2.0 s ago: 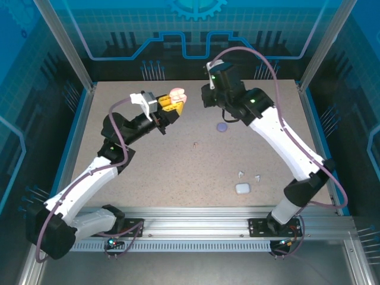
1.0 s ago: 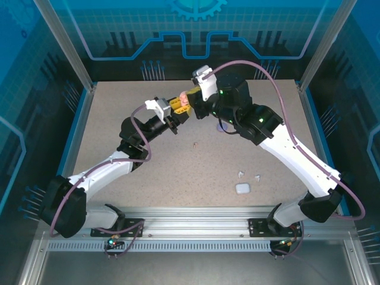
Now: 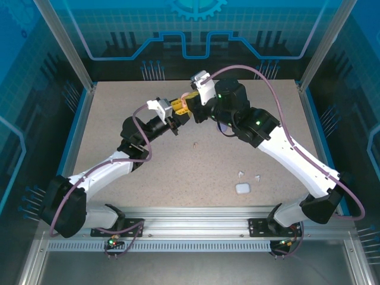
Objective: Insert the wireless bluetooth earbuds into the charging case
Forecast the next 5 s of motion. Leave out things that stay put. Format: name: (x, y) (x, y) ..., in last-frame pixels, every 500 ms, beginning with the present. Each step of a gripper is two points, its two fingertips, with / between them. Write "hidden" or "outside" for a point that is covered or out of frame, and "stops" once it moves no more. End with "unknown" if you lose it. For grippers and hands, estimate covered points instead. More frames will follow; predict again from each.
pink round charging case: (188, 101) (188, 101) (186, 99) (173, 96) (164, 95) (161, 95) (161, 96) (160, 96) (162, 97) (168, 100) (177, 102)
pink earbud: hidden hidden (183, 99) (170, 97) (161, 96) (158, 97) (158, 98) (158, 98) (159, 99) (165, 102) (174, 102)
robot's left gripper: (189, 102)/(191, 105) (189, 102)/(192, 106) (187, 101)/(190, 104) (175, 99)/(179, 102) (163, 95)/(167, 98) (162, 96)/(166, 99) (161, 97)/(165, 100) (161, 97)/(165, 100) (163, 98)/(167, 101) (169, 102)/(172, 105) (179, 104)/(182, 107)
robot's right gripper: (188, 98)/(189, 98) (184, 97)/(195, 90) (202, 75)/(218, 74) (209, 113)/(222, 118) (191, 137)/(201, 139) (193, 144)/(200, 145) (193, 144)/(198, 145) (195, 144)/(197, 144) (198, 137)/(199, 138) (202, 108)/(204, 108) (206, 83)/(208, 83)

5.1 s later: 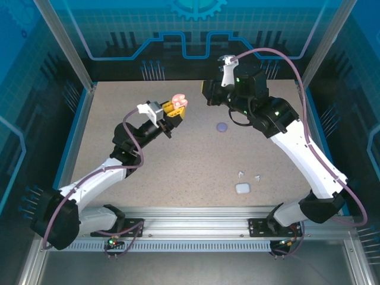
pink round charging case: (179, 102) (182, 101) (183, 100) (183, 101) (184, 102) (185, 103) (189, 105) (194, 110) (197, 109) (196, 114) (196, 119)
robot's left gripper: (180, 103)/(183, 107) (183, 102)/(186, 106) (184, 102)/(187, 105) (185, 102)/(187, 106) (185, 103)/(188, 106) (185, 103)/(188, 106) (189, 106)/(191, 109) (193, 108)/(196, 111) (196, 110)/(199, 112) (199, 116)/(202, 116) (196, 125)/(199, 123)
robot's right gripper: (204, 84)/(206, 84) (188, 94)/(190, 93) (187, 95)/(188, 95) (187, 96)/(188, 95) (185, 99)/(189, 97) (189, 83)/(201, 80) (186, 78)/(197, 77) (191, 94)/(200, 93) (229, 96)/(242, 100) (238, 132)/(251, 137) (237, 146)/(251, 150)

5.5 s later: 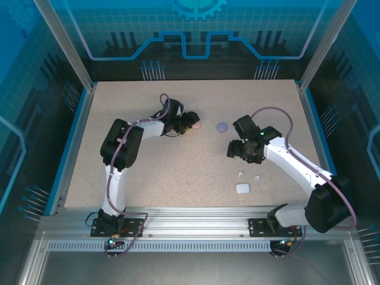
white charging case: (243, 188) (243, 188) (243, 188) (241, 188) (238, 187) (237, 187) (232, 186) (215, 172) (198, 154) (200, 147) (199, 143)
robot's left gripper: (190, 127)/(198, 120) (173, 125)/(186, 115) (168, 114)/(182, 105) (163, 109)/(178, 101) (158, 110)/(174, 102) (157, 113)/(173, 105) (150, 116)/(165, 107) (152, 126)/(165, 115) (156, 142)/(167, 130) (173, 145)/(181, 138) (188, 151)/(194, 147)
robot's right gripper: (233, 153)/(251, 157) (234, 175)/(255, 177) (233, 186)/(253, 188) (231, 187)/(249, 189) (231, 187)/(244, 188) (230, 187)/(244, 188) (230, 187)/(243, 188) (198, 164)/(210, 165) (193, 152)/(203, 155) (194, 142)/(203, 148) (193, 140)/(202, 146)

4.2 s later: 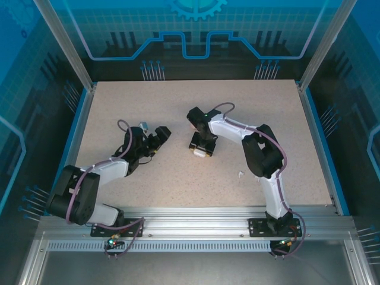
white charging case: (200, 152) (199, 143) (199, 144) (199, 144) (198, 145) (198, 144) (197, 144) (196, 141) stops
robot's left gripper: (160, 143)/(170, 132) (180, 148)/(187, 142) (189, 150)/(195, 146) (193, 146)/(198, 144) (194, 146)/(197, 144) (195, 146)/(197, 145) (195, 145)/(197, 144) (198, 141)/(199, 141) (192, 139)/(194, 139) stops
robot's right gripper: (195, 150)/(205, 154) (194, 140)/(204, 146) (193, 141)/(202, 147) (192, 141)/(201, 147) (192, 142)/(201, 148) (193, 142)/(201, 148) (197, 132)/(208, 142) (206, 124)/(219, 133) (206, 132)/(218, 137) (202, 135)/(213, 138) (200, 138)/(210, 141)

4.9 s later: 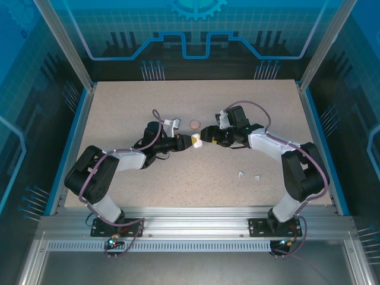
white charging case: (197, 141) (197, 141) (197, 141) (197, 138) (204, 122) hidden hidden hidden hidden hidden hidden
robot's left gripper: (193, 141)/(195, 140) (193, 142)/(194, 142) (193, 141)/(194, 141) (193, 140)/(194, 140) (192, 137)/(194, 137) (179, 123)/(193, 119) (172, 112)/(186, 104) (173, 111)/(186, 102) (175, 111)/(188, 102) (176, 111)/(188, 102) (174, 107)/(187, 98)
robot's right gripper: (200, 137)/(211, 140) (200, 139)/(210, 142) (201, 134)/(211, 139) (195, 136)/(205, 149) (196, 136)/(206, 148) (207, 97)/(220, 106) (202, 109)/(218, 108) (202, 118)/(216, 113) (201, 116)/(215, 111) (201, 115)/(211, 112) (201, 103)/(211, 102)

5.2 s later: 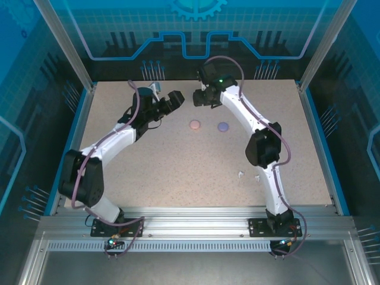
white charging case: hidden hidden hidden (195, 154) (195, 153) (194, 151) (194, 149) (194, 149) (194, 149) (194, 138) (199, 134)
robot's left gripper: (169, 106)/(182, 97) (153, 123)/(166, 112) (154, 145)/(165, 133) (170, 157)/(179, 149) (181, 159)/(190, 155) (189, 155)/(195, 151) (190, 153)/(195, 150) (193, 151)/(196, 149) (193, 150)/(195, 148) (193, 139)/(195, 138) (199, 134)/(200, 135)
robot's right gripper: (198, 102)/(209, 101) (197, 154)/(208, 154) (198, 162)/(209, 165) (194, 154)/(203, 160) (190, 150)/(199, 157) (190, 149)/(198, 156) (189, 149)/(198, 156) (189, 147)/(198, 155) (189, 142)/(201, 152) (222, 119)/(234, 130) (206, 127)/(216, 131)

